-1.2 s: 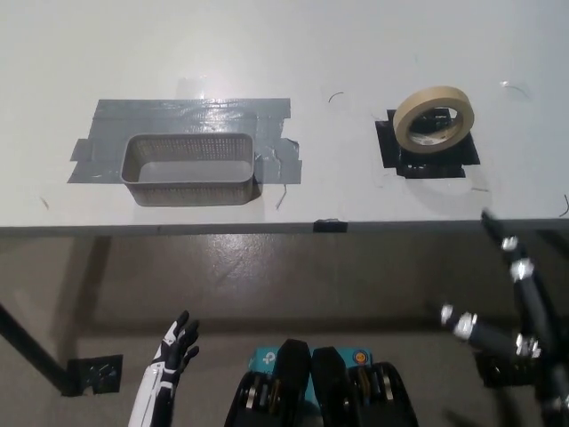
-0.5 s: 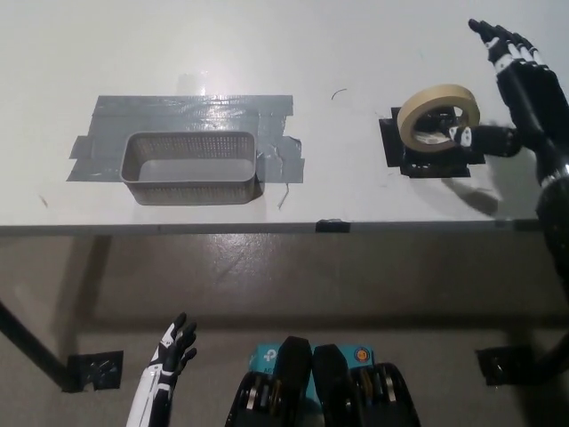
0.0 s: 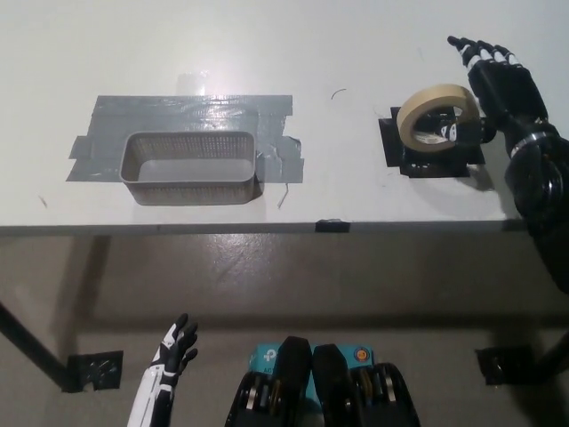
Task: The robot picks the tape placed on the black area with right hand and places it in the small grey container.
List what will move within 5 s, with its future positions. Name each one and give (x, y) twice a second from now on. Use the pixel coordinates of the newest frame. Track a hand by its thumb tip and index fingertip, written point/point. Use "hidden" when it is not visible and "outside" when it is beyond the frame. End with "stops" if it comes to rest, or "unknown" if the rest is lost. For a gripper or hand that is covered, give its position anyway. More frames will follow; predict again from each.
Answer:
beige masking tape roll: (437, 118) (437, 118) (437, 118) (429, 119) (405, 93) (334, 64) (237, 80) (197, 124) (202, 162) (208, 154) (208, 150)
left robot hand: (196, 350)/(186, 315) (193, 350)/(183, 315) (194, 349)/(184, 313) (194, 346)/(185, 310) (195, 340)/(187, 305) (201, 338)/(193, 303) (209, 338)/(203, 302) (214, 337)/(210, 301) (220, 340)/(213, 302) (227, 340)/(214, 297) (222, 329)/(216, 291)
right robot hand: (436, 131)/(448, 39) (429, 119)/(438, 30) (426, 133)/(432, 60) (420, 121)/(413, 88) (401, 82)/(389, 52) (333, 52)/(317, 19) (234, 67)/(215, 37) (191, 113)/(172, 75) (193, 165)/(172, 82) (227, 163)/(207, 92) (285, 153)/(265, 85)

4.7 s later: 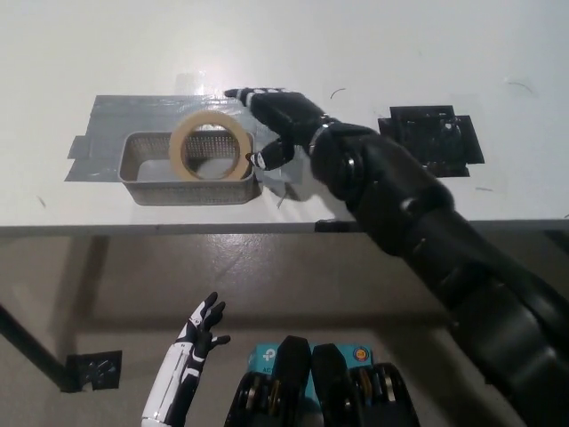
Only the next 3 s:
left robot hand: (229, 339)/(215, 294) (220, 326)/(216, 291) (217, 327)/(213, 292) (209, 324)/(203, 288) (200, 332)/(193, 295) (195, 332)/(187, 295) (194, 338)/(184, 301)
right robot hand: (246, 157)/(225, 93) (324, 179)/(307, 104) (394, 275)/(396, 186) (408, 349)/(451, 261) (407, 379)/(448, 294) (403, 389)/(439, 303) (400, 394)/(435, 306)

